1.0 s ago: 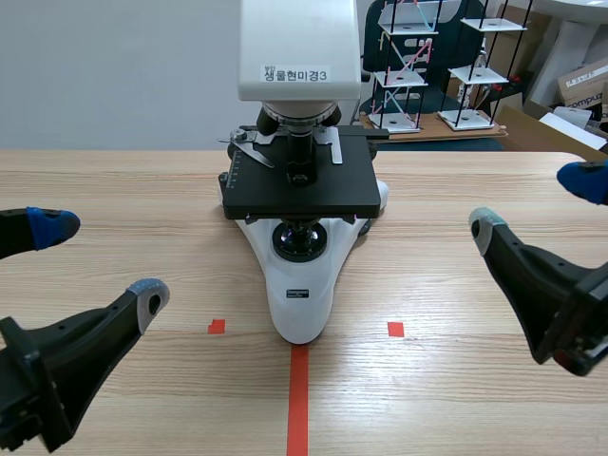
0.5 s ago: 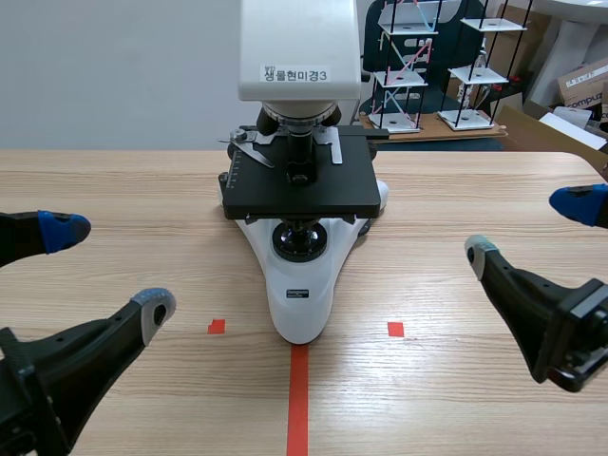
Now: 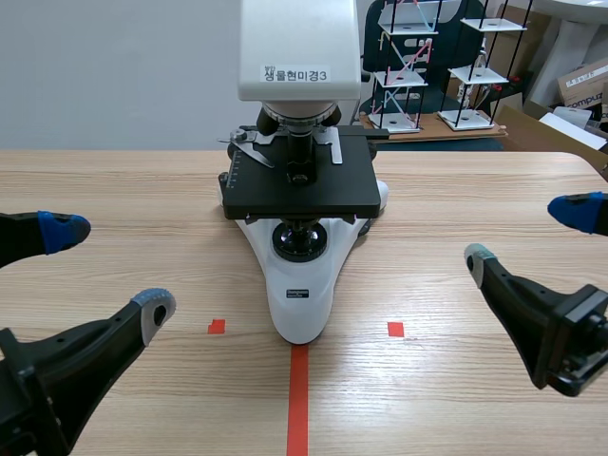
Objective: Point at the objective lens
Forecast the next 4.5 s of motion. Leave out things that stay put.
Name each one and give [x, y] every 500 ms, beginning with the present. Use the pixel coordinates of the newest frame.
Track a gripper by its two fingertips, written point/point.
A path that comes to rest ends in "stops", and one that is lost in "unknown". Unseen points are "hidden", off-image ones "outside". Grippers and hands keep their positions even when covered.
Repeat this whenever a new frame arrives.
left gripper: [86, 228]/[166, 296] [113, 226]/[135, 242] [172, 191]/[180, 196] [233, 156]/[240, 160] [262, 150]/[269, 154] [267, 148]/[274, 152] stops

